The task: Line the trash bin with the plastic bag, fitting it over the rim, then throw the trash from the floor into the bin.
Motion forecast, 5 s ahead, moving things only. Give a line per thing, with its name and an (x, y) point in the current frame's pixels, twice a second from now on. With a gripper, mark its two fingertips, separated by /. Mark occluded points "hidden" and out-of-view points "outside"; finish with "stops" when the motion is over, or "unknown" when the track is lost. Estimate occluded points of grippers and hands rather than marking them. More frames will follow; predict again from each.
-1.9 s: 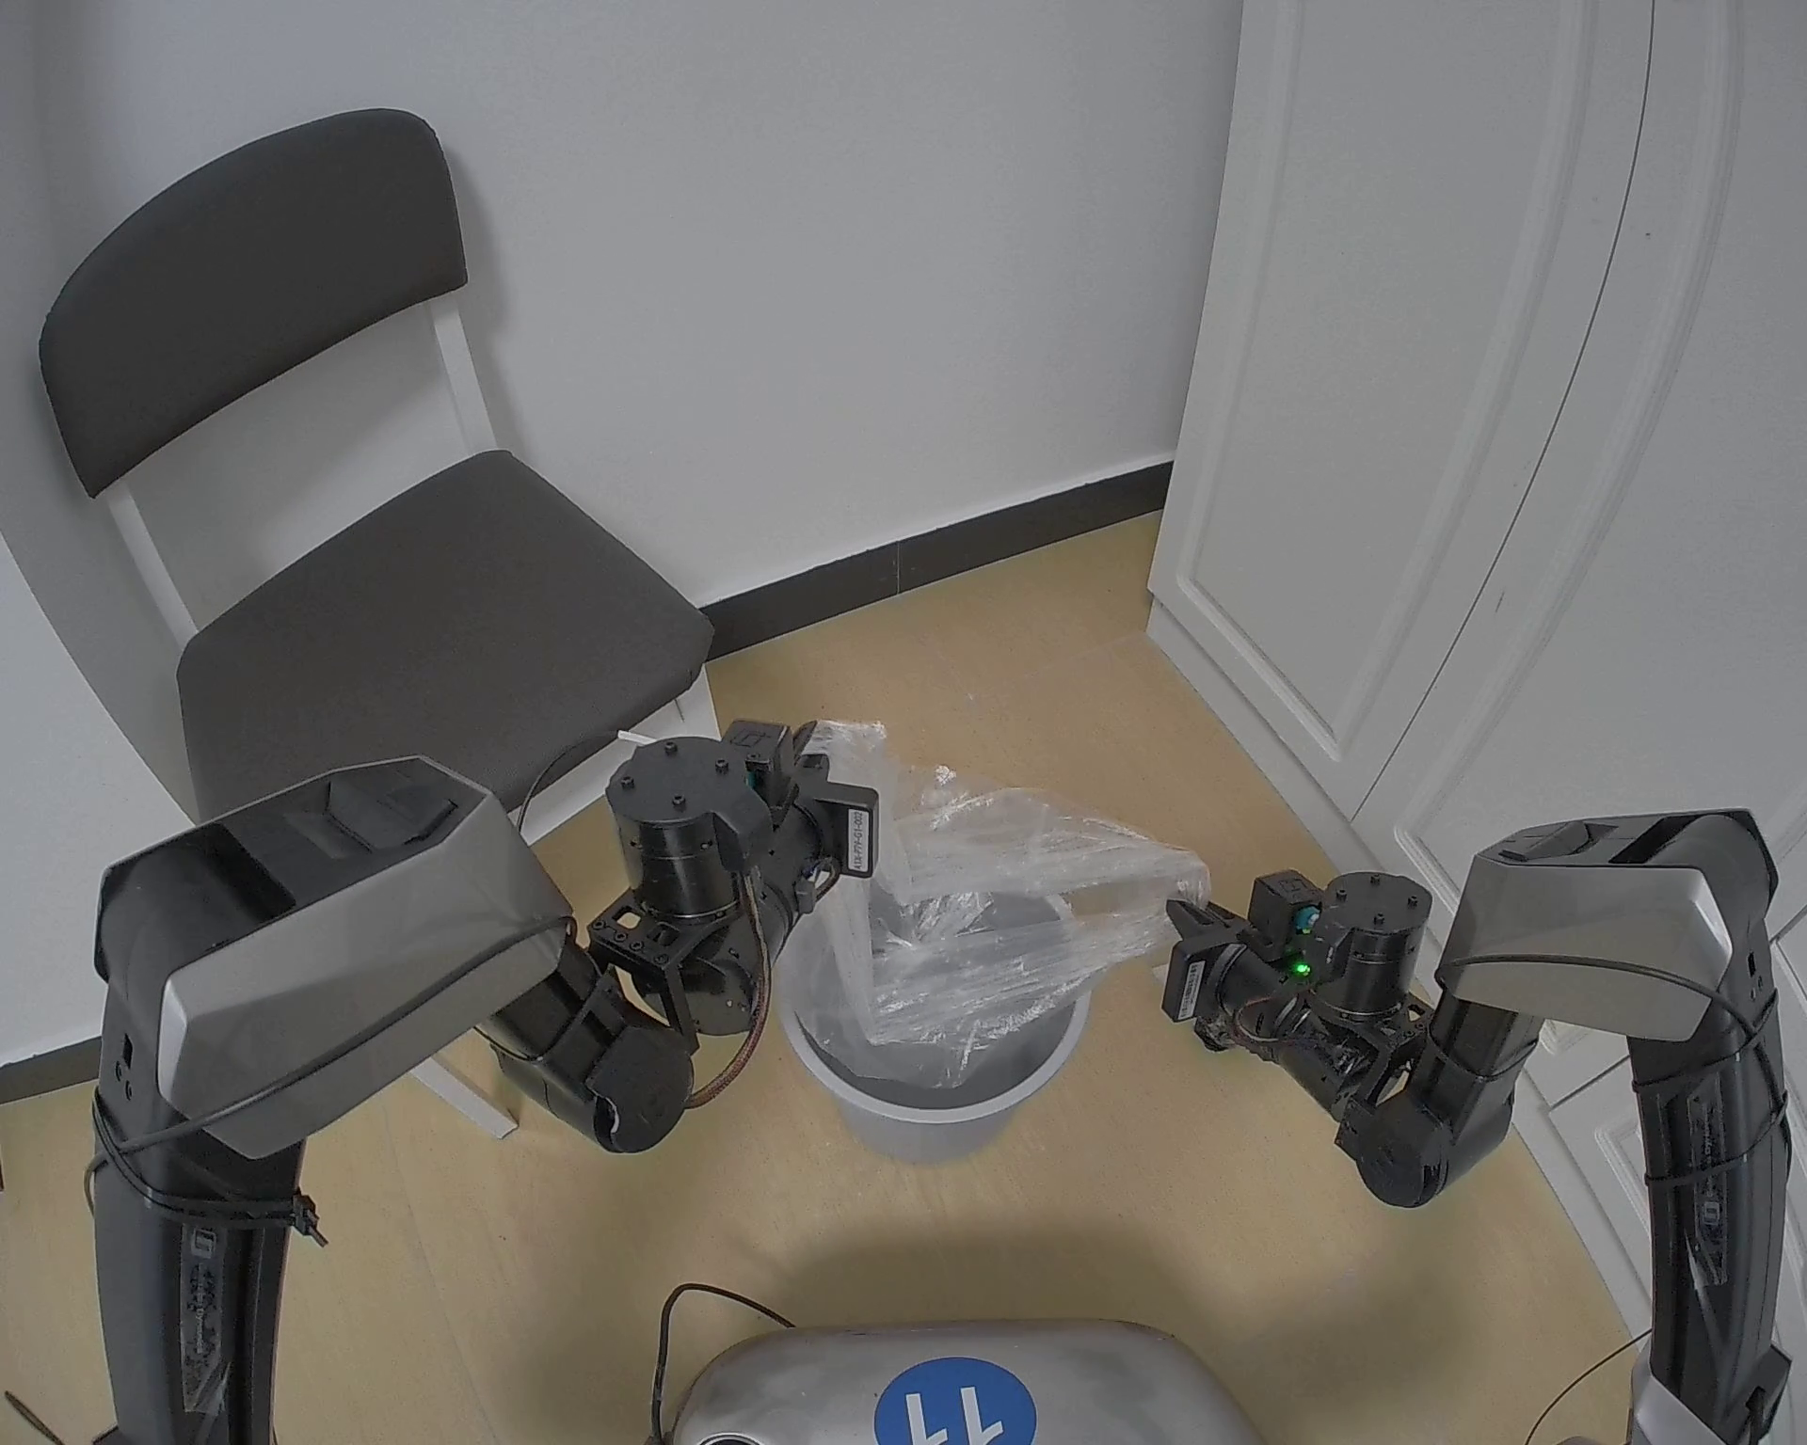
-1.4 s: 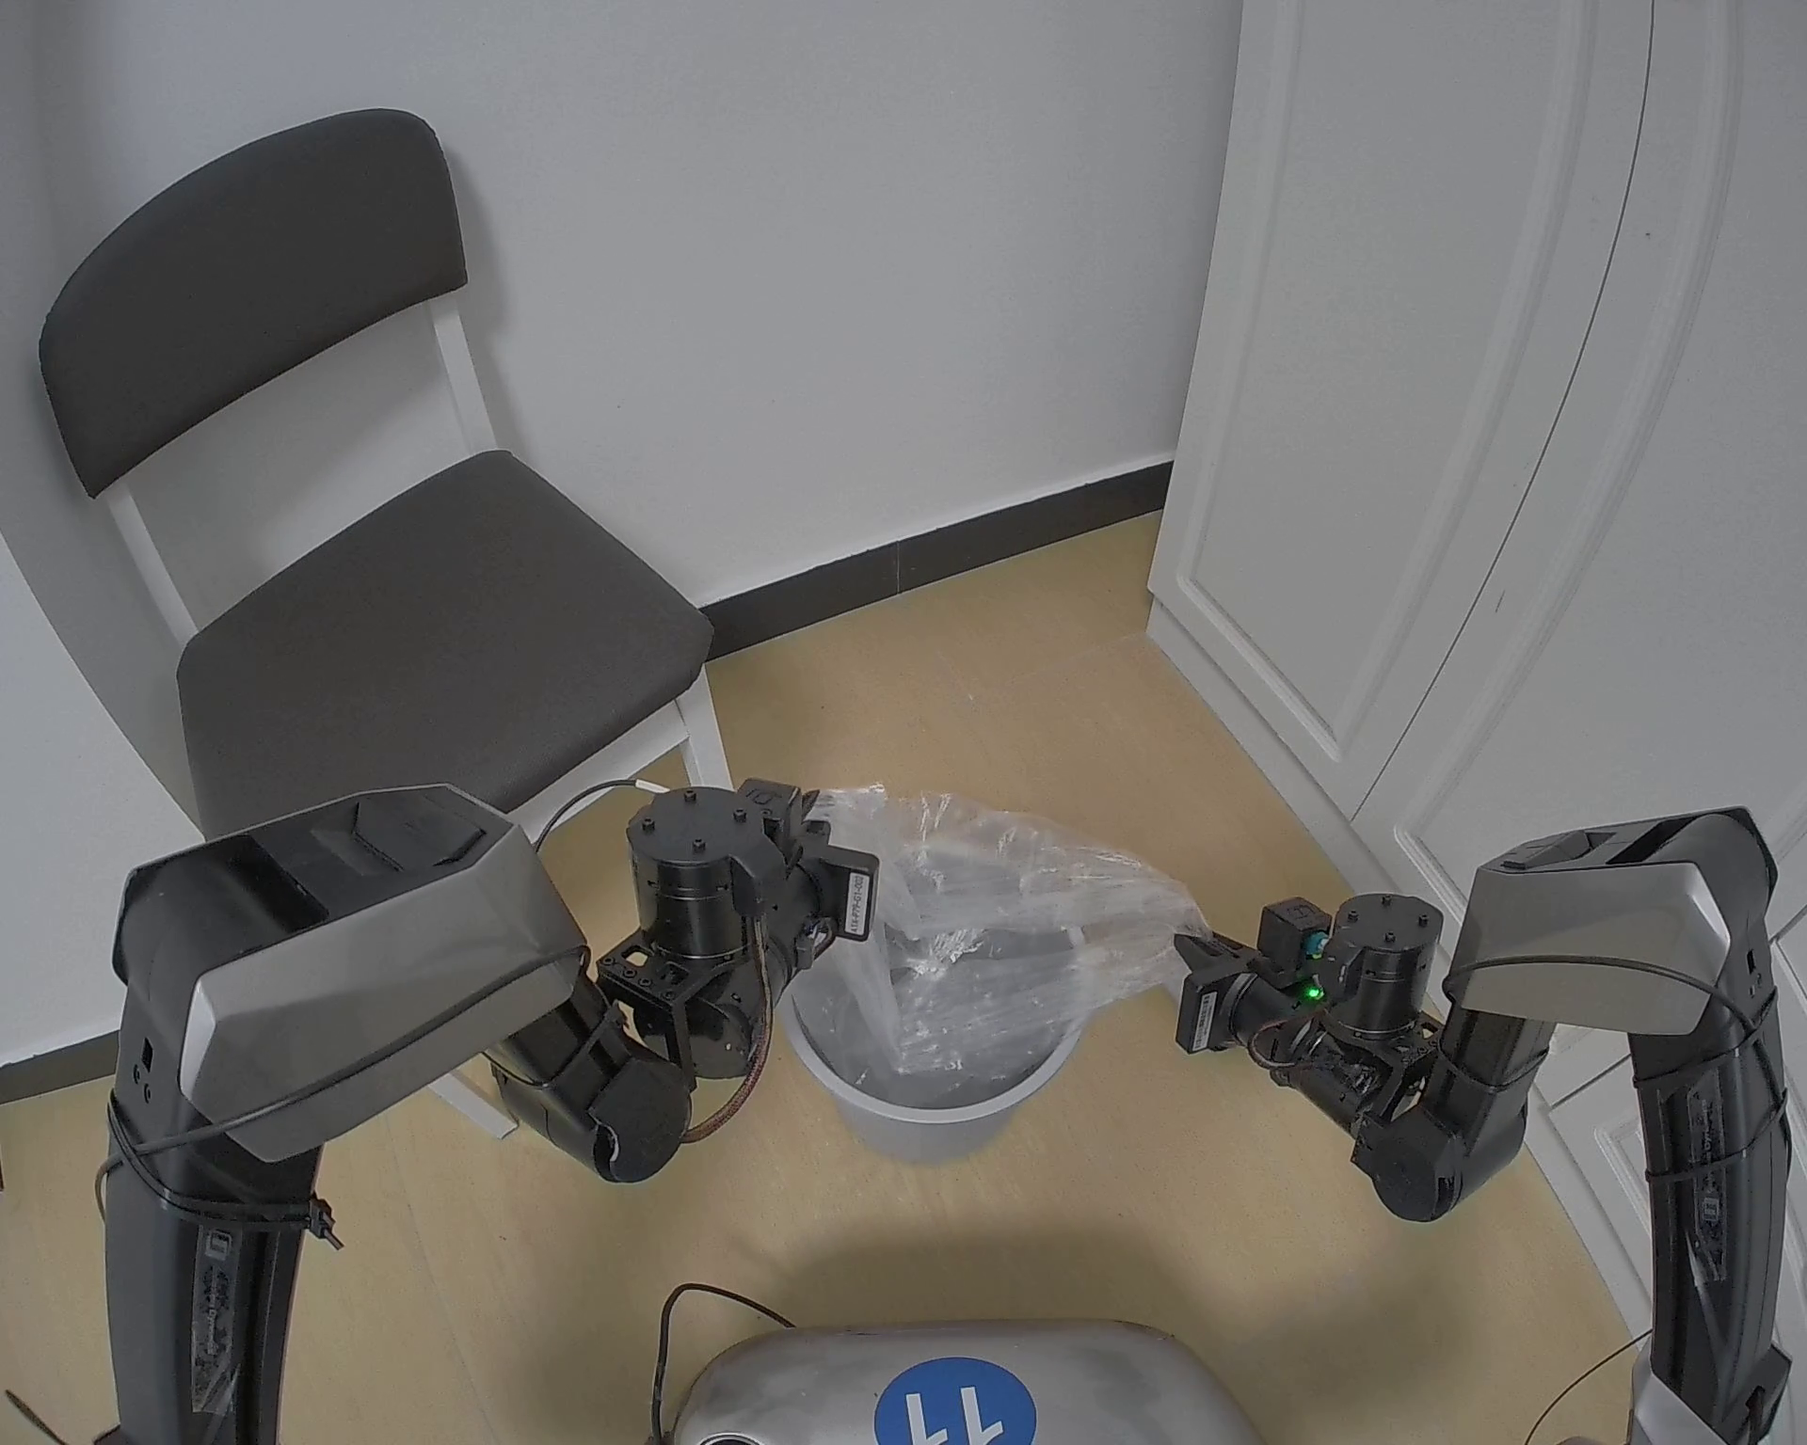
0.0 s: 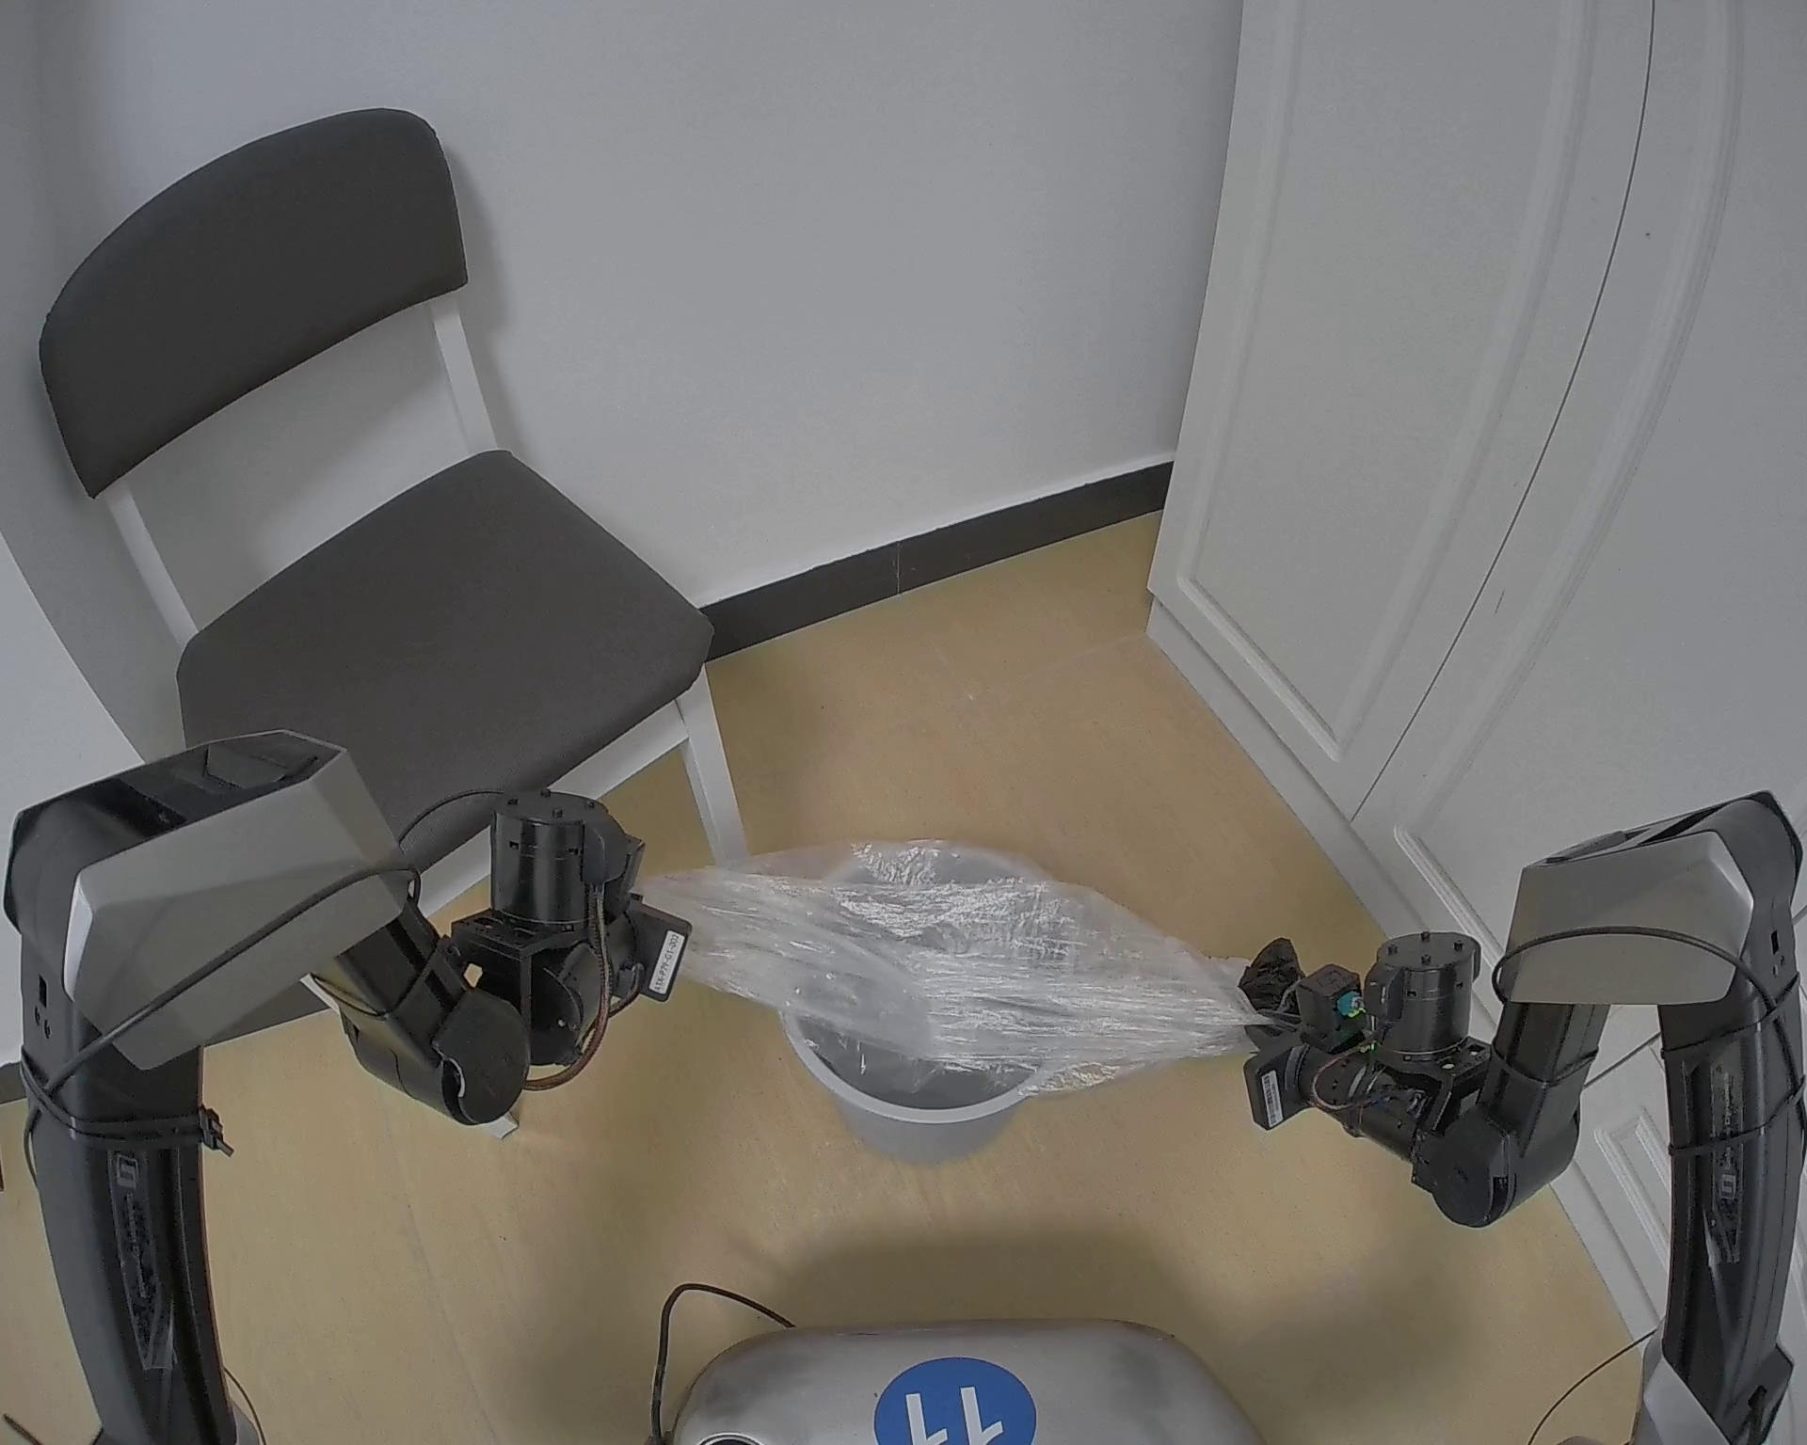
clear plastic bag: (946, 968) (943, 982) (920, 1005) (914, 982) (912, 948) (928, 961) (940, 984) (952, 1006) (948, 996) (941, 978) (937, 947)
robot's left gripper: (626, 890)/(634, 892) (598, 905)/(605, 908) (600, 940)/(607, 943) (597, 921)/(604, 924) (578, 897)/(584, 899) (593, 930)/(599, 933) (602, 986)/(609, 989) (634, 1002)/(641, 1005) (649, 979)/(655, 980) (651, 948)/(658, 948) (654, 893)/(660, 891)
robot's right gripper: (1253, 1022)/(1258, 1019) (1246, 1048)/(1251, 1045) (1206, 1089)/(1212, 1085) (1187, 1040)/(1192, 1038) (1201, 945)/(1207, 945) (1225, 949)/(1230, 949) (1253, 975)/(1258, 974) (1230, 1000)/(1236, 1000) (1197, 1011)/(1203, 1011) (1185, 969)/(1191, 970) (1182, 880)/(1187, 883)

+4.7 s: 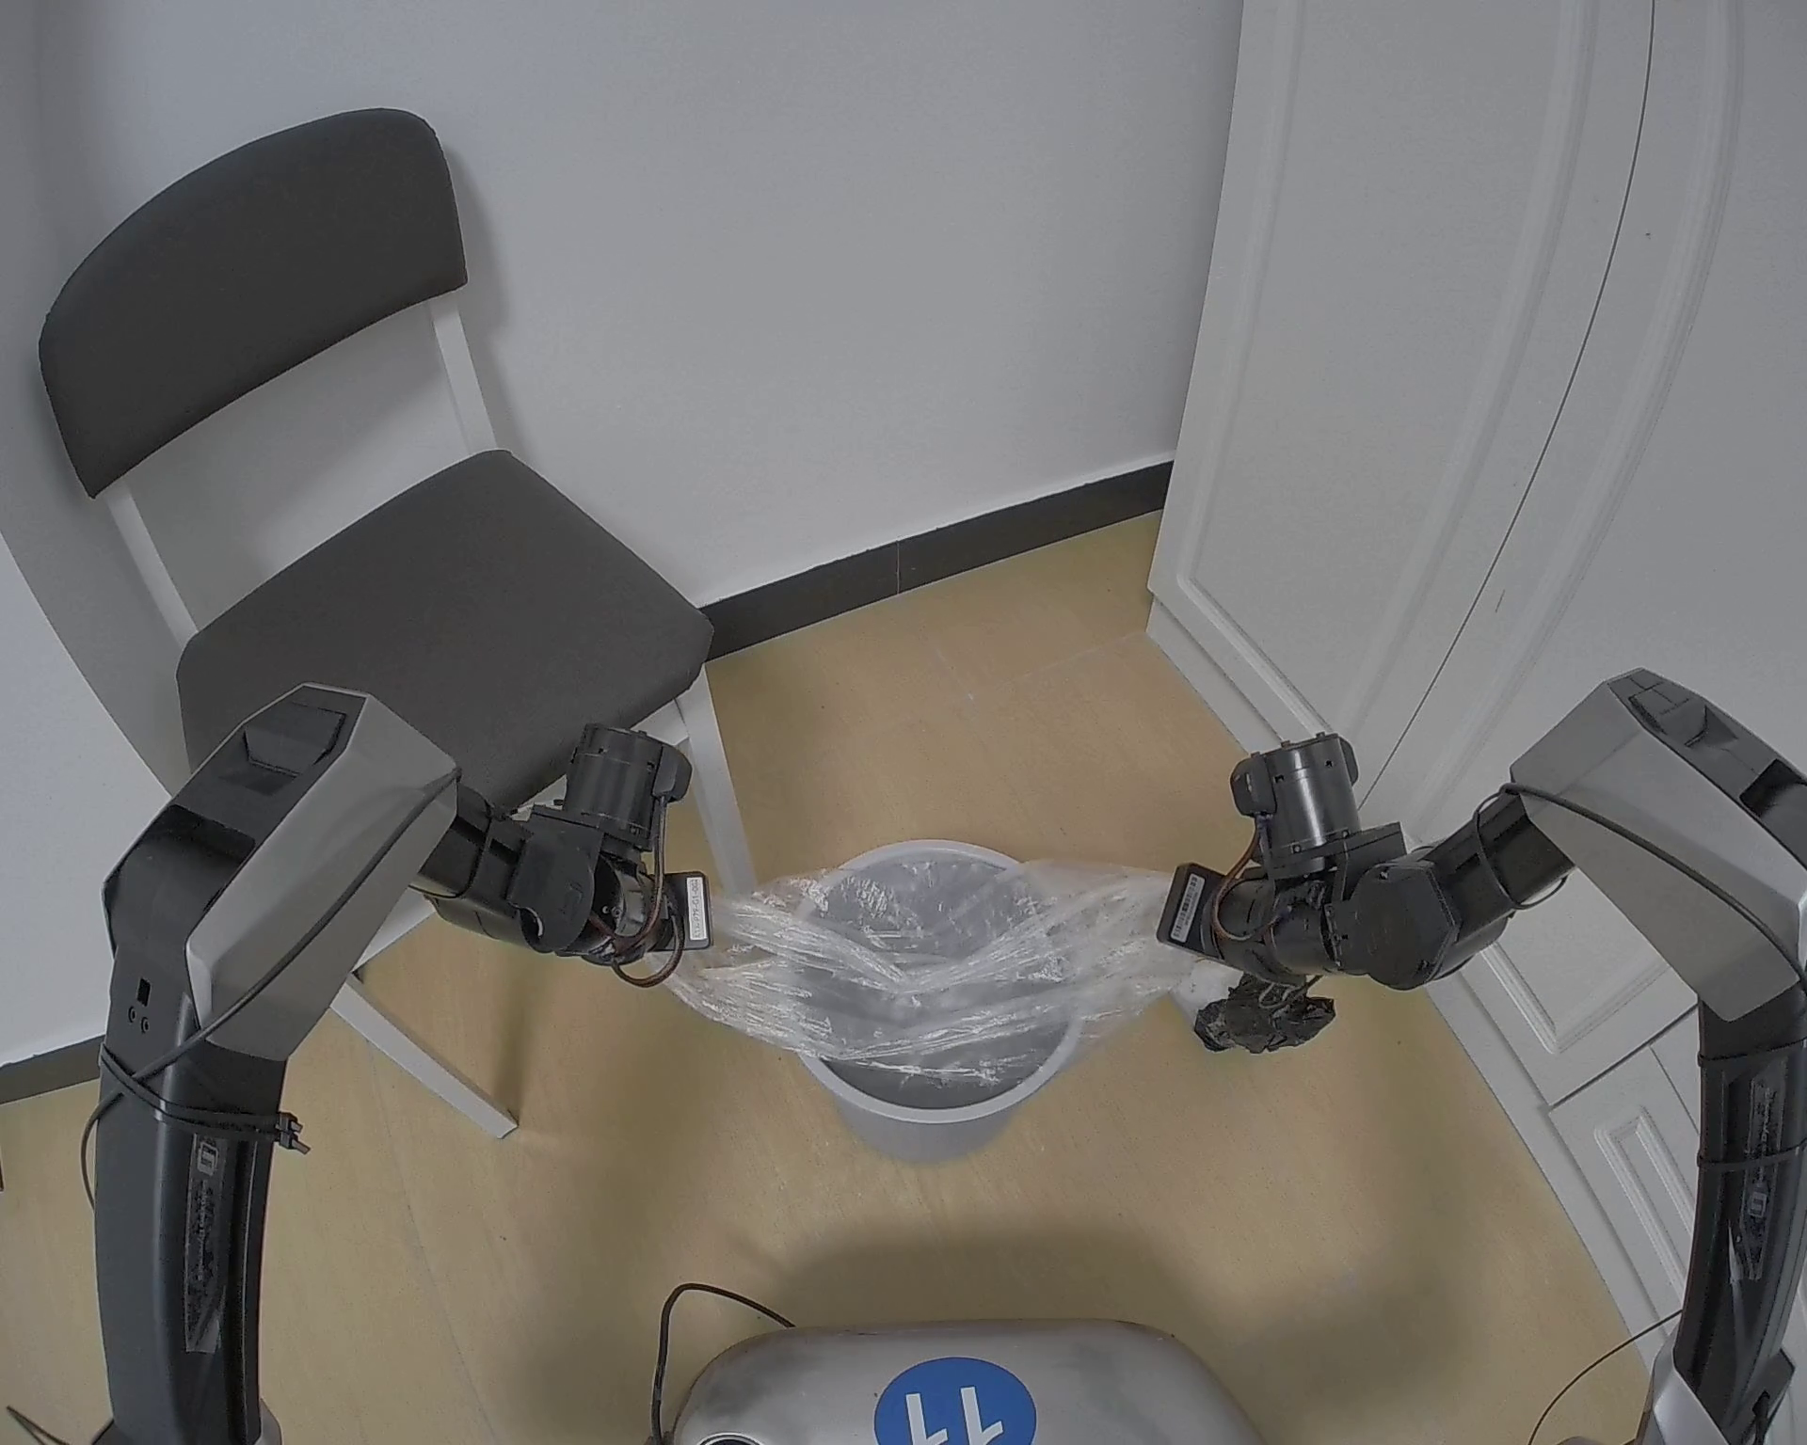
clear plastic bag: (937, 971) (937, 931) (940, 965) (949, 974) (958, 983) stops
robot's left gripper: (651, 922)/(658, 921) (643, 886)/(650, 885) (647, 935)/(654, 935) (631, 920)/(638, 921) (602, 949)/(609, 951) (620, 965)/(627, 968) (663, 951)/(670, 953) (657, 937)/(664, 940) (655, 931)/(662, 933) (599, 913)/(724, 957) (597, 911)/(727, 956)
robot's right gripper: (1182, 927)/(1187, 929) (1199, 851)/(1204, 854) (1219, 904)/(1225, 906) (1255, 918)/(1261, 917) (1302, 976)/(1308, 973) (1296, 980)/(1302, 978) (1275, 995)/(1281, 992) (1213, 1025)/(1318, 970) (1202, 1008)/(1307, 953) (986, 1032)/(1091, 928) (901, 1114)/(983, 1000)

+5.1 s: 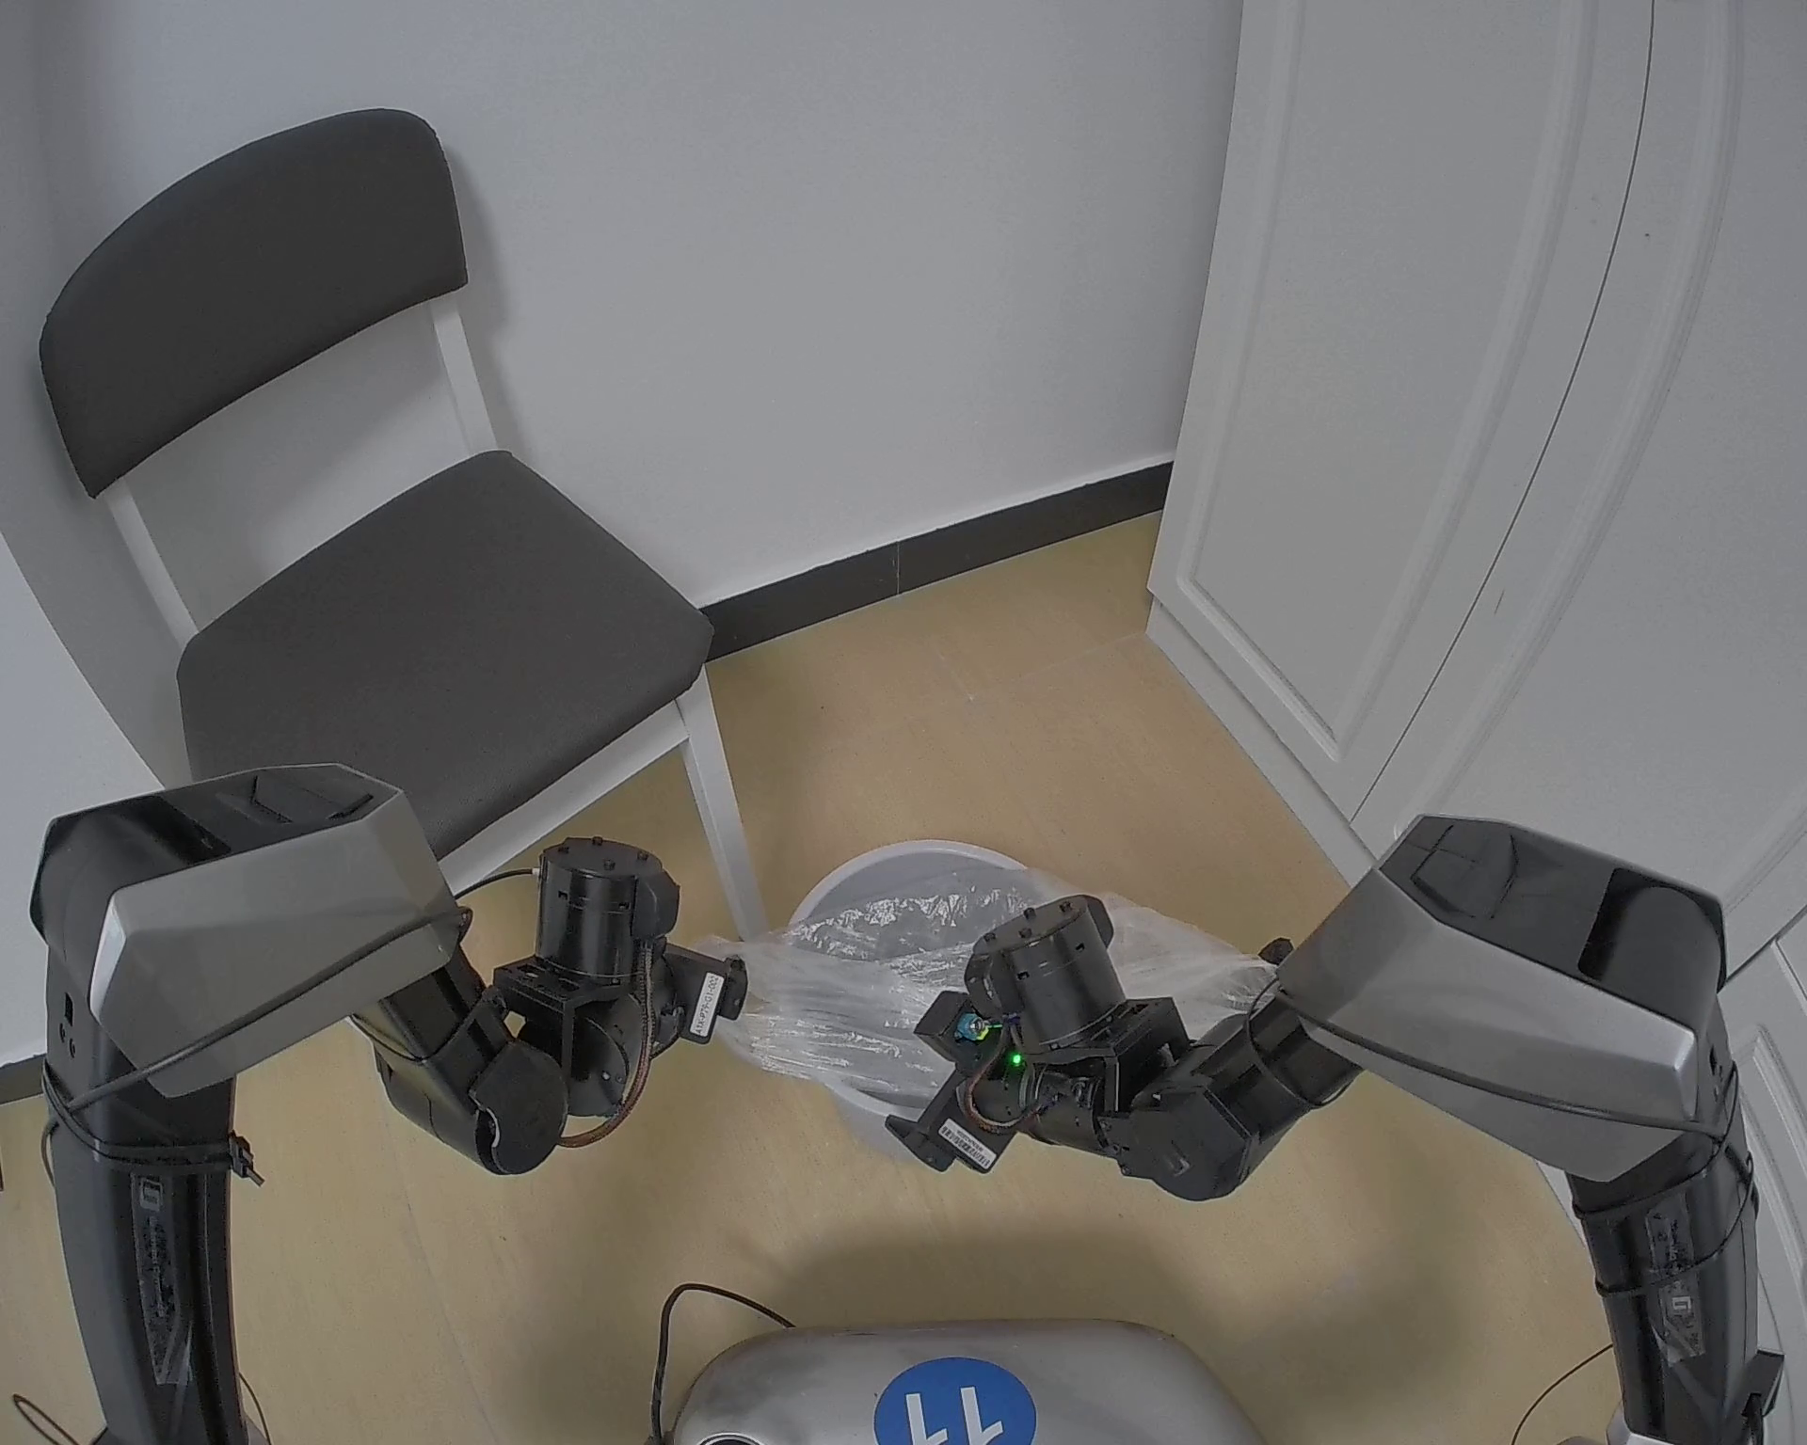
clear plastic bag: (966, 993) (966, 993) (966, 993) (966, 988) (960, 1005) (957, 1016) (955, 1018) (950, 1036) stops
robot's left gripper: (597, 910)/(727, 955) (597, 909)/(727, 953) (597, 905)/(728, 949) (599, 906)/(729, 950) (600, 906)/(730, 950) (597, 905)/(727, 949) (595, 904)/(726, 947) (585, 885)/(716, 925) (572, 875)/(703, 915) (576, 871)/(708, 911) (566, 895)/(691, 947)
robot's right gripper: (897, 1117)/(978, 1004) (833, 1105)/(928, 1011) (811, 1099)/(909, 1012) (856, 1052)/(864, 1046) (819, 1112)/(824, 1107) (827, 1143)/(831, 1138) (831, 1143)/(836, 1138) (843, 1203)/(848, 1197) (824, 1164)/(829, 1159) (797, 1209)/(894, 1112) (855, 1169)/(953, 1052)

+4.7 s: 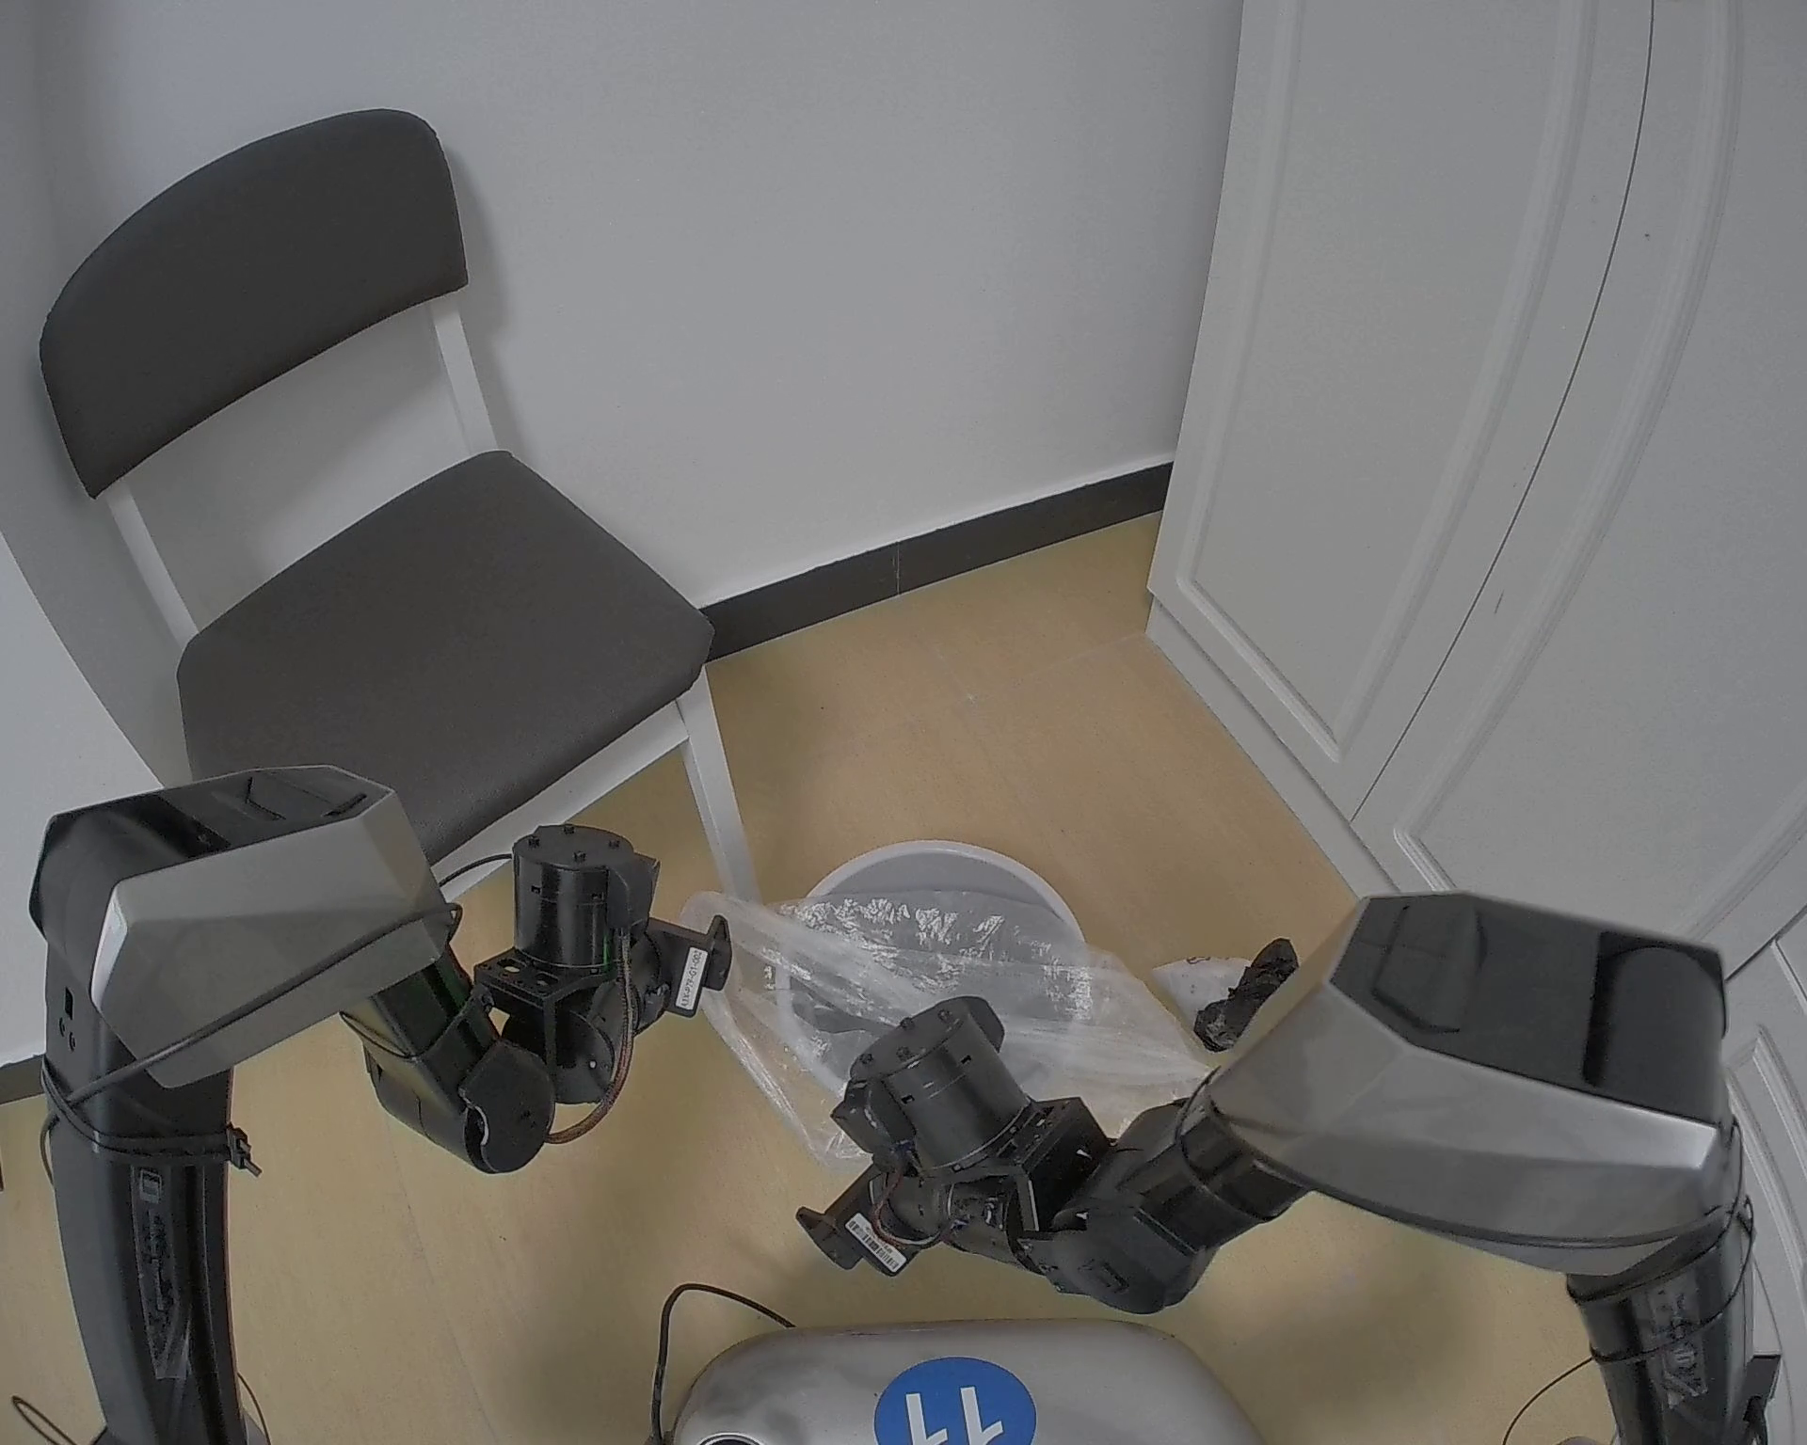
clear plastic bag: (943, 1030) (937, 1033) (937, 1035) (935, 1033) (935, 1019) (935, 1005) (932, 1013) (929, 1014) (929, 991) (938, 970) (947, 962)
robot's left gripper: (581, 880)/(712, 921) (552, 892)/(674, 940) (549, 897)/(670, 944) (549, 892)/(671, 938) (547, 883)/(670, 928) (549, 881)/(673, 926) (551, 882)/(674, 928) (555, 883)/(679, 928) (553, 866)/(679, 909) (561, 854)/(689, 896) (581, 856)/(710, 902)
robot's right gripper: (810, 1210)/(912, 1106) (885, 1150)/(976, 1031) (917, 1057)/(987, 940) (950, 990)/(954, 984) (927, 889)/(931, 884) (938, 855)/(943, 850) (943, 946)/(947, 941) (924, 960)/(929, 956) (955, 849)/(960, 845) (974, 796)/(979, 792) (1012, 768)/(1025, 759)

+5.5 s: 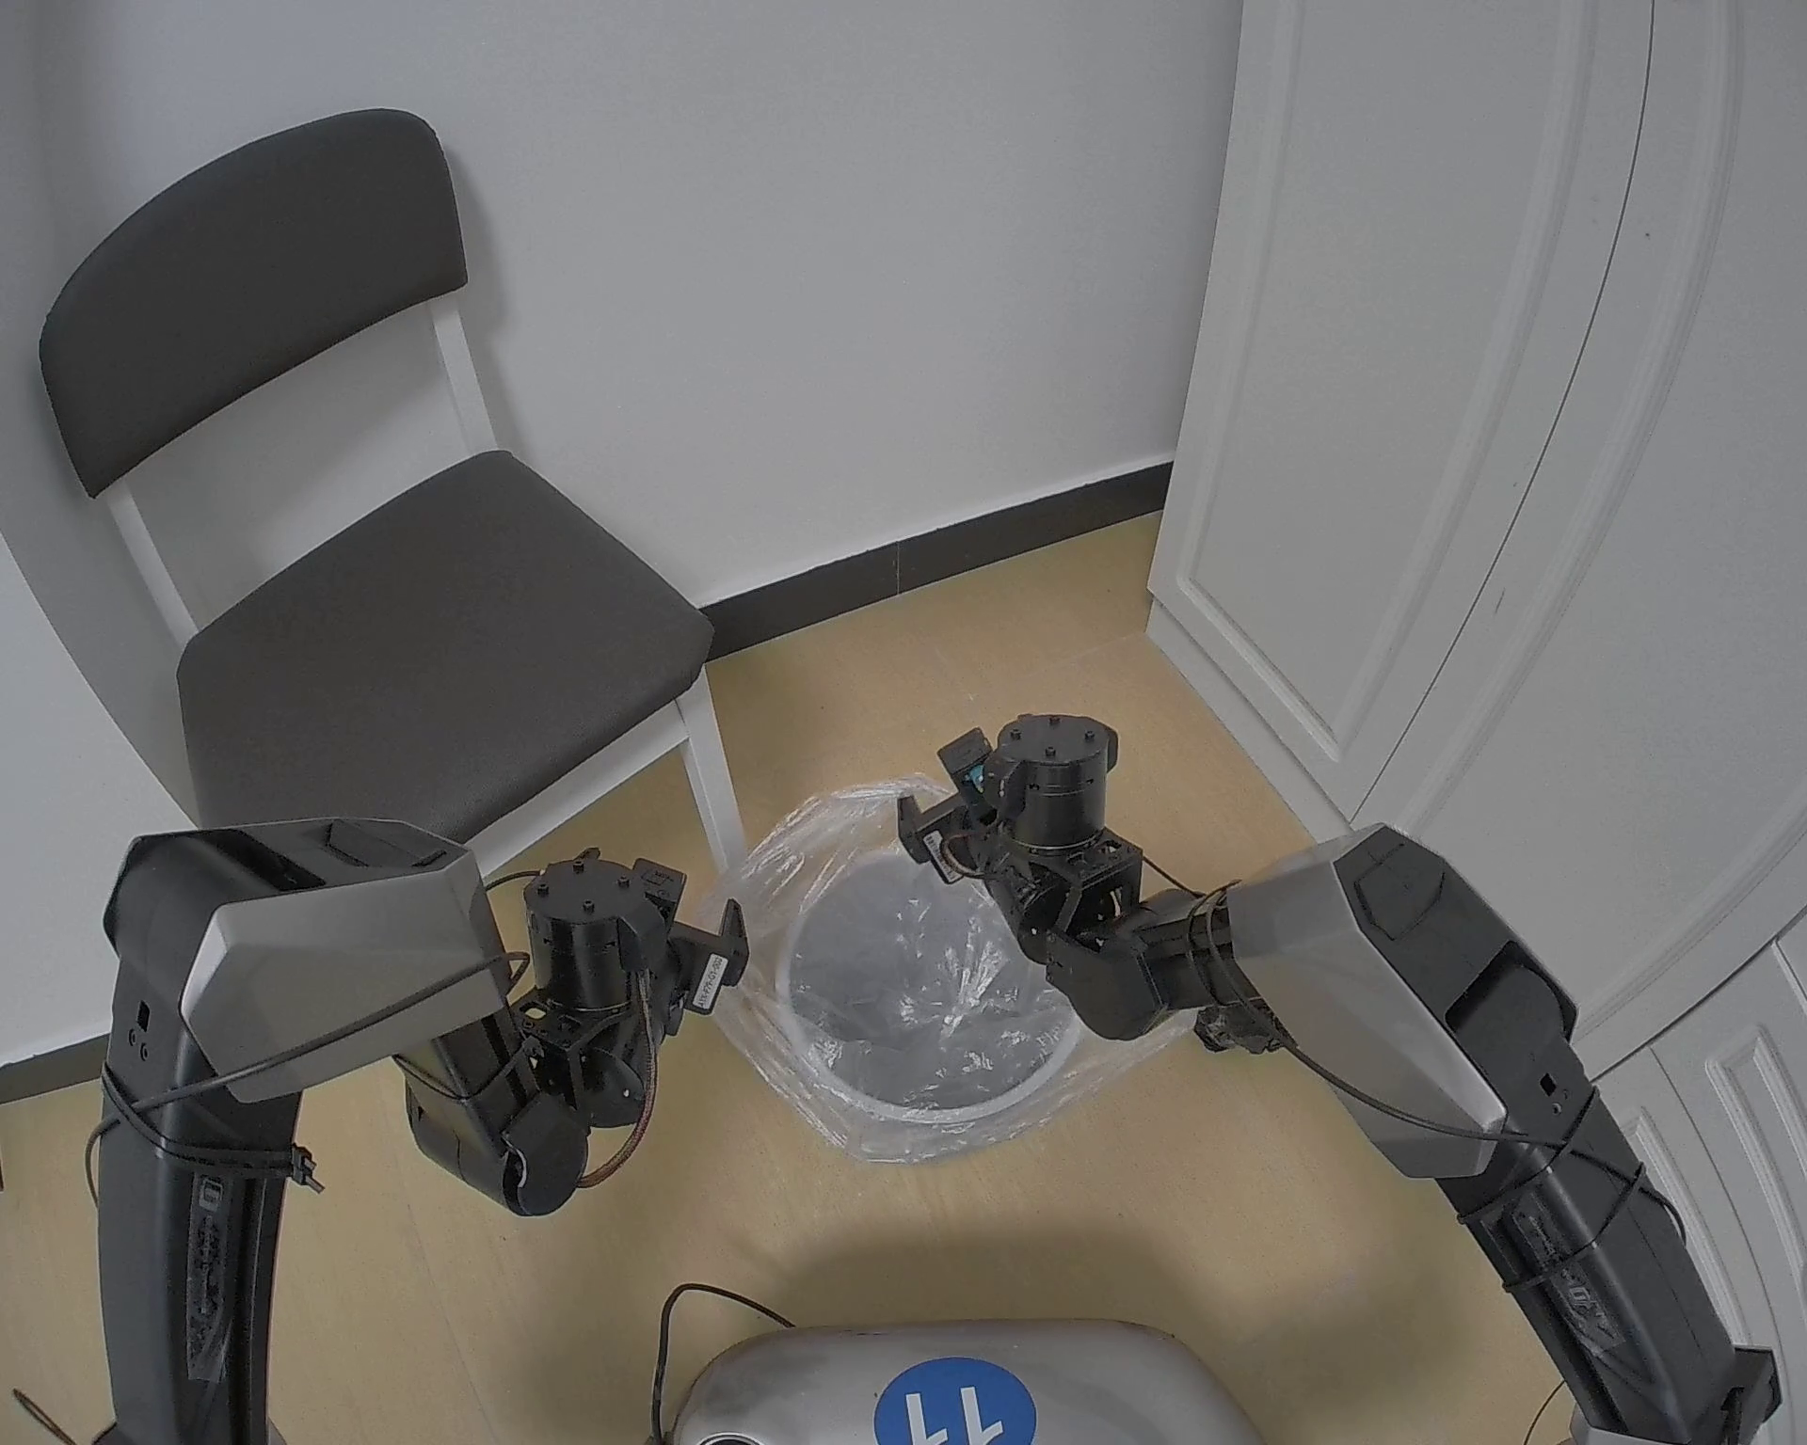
robot's left gripper: (592, 859)/(723, 905) (624, 872)/(755, 920) (639, 859)/(768, 902) (624, 833)/(753, 868) (605, 825)/(730, 855) (606, 820)/(728, 846) (607, 816)/(728, 840) (595, 809)/(716, 830) (623, 845)/(751, 880) (615, 879)/(736, 920) (605, 845)/(724, 875)
robot's right gripper: (912, 790)/(1023, 724) (946, 882)/(1066, 823) (1014, 878)/(1143, 870) (1019, 899)/(1144, 896) (1047, 867)/(1166, 871) (1071, 831)/(1185, 842) (1067, 813)/(1179, 831) (1064, 830)/(1174, 848) (1064, 830)/(1176, 846) (1067, 832)/(1179, 847) (1083, 791)/(1189, 814)

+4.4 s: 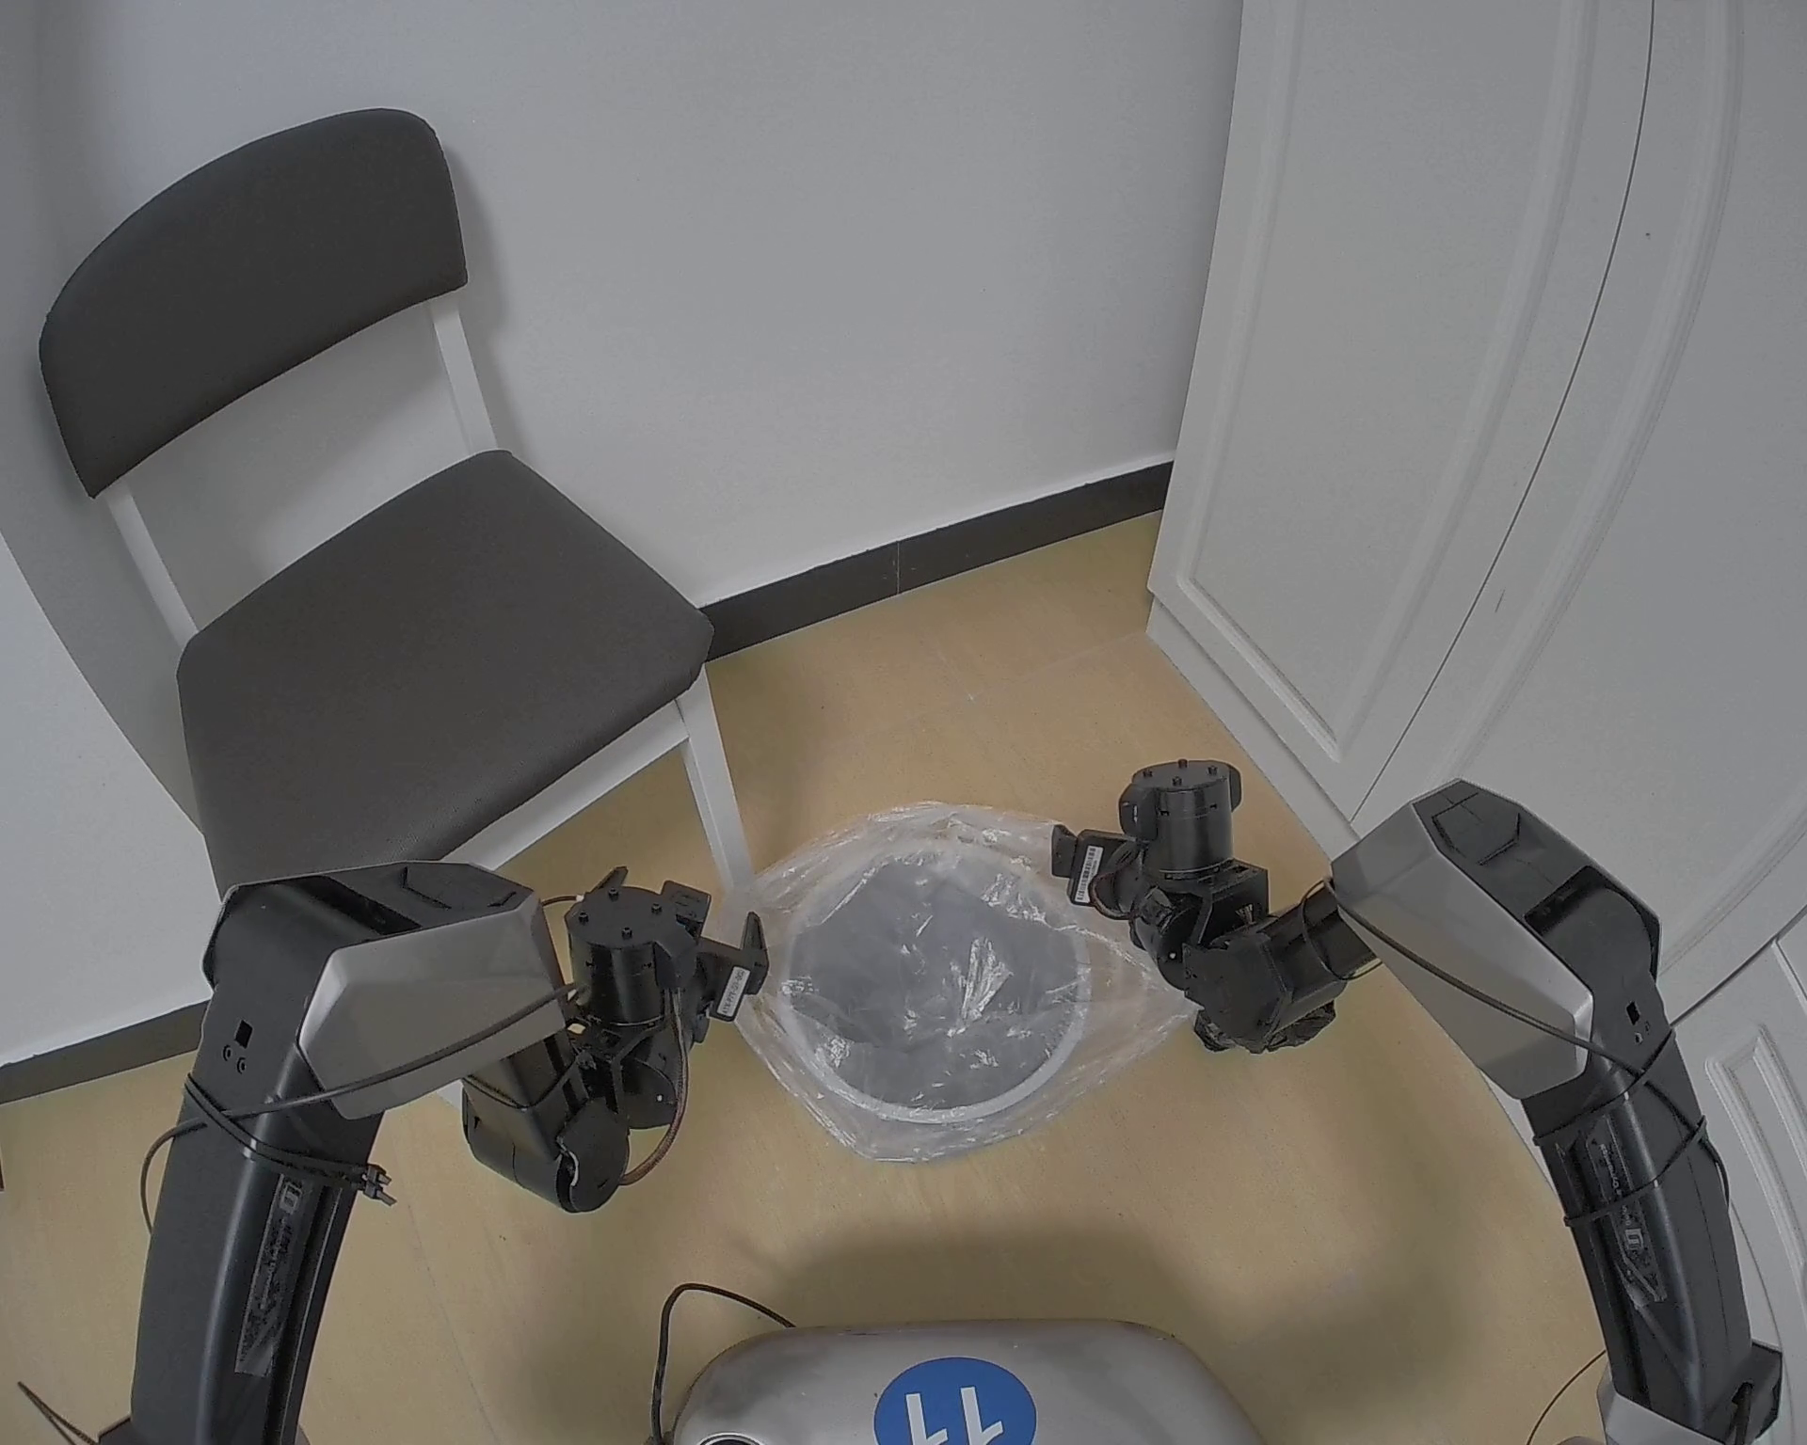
clear plastic bag: (940, 982) (936, 985) (932, 988) (928, 991) (924, 996) (921, 998) (923, 996) (923, 997) (923, 999) stops
robot's left gripper: (623, 876)/(746, 918) (607, 851)/(726, 883) (600, 847)/(716, 875) (589, 887)/(702, 918) (582, 896)/(694, 929) (572, 909)/(684, 945) (595, 882)/(710, 919) (596, 853)/(719, 895) (601, 855)/(727, 901) stops
robot's right gripper: (1065, 831)/(1177, 847) (1073, 802)/(1182, 823) (1086, 805)/(1188, 830) (1081, 857)/(1181, 875) (1097, 903)/(1199, 914) (1118, 914)/(1220, 924) (1131, 918)/(1237, 921) (1130, 894)/(1241, 885) (1144, 997)/(1249, 956) (1116, 981)/(1216, 958) (1087, 977)/(1185, 964)

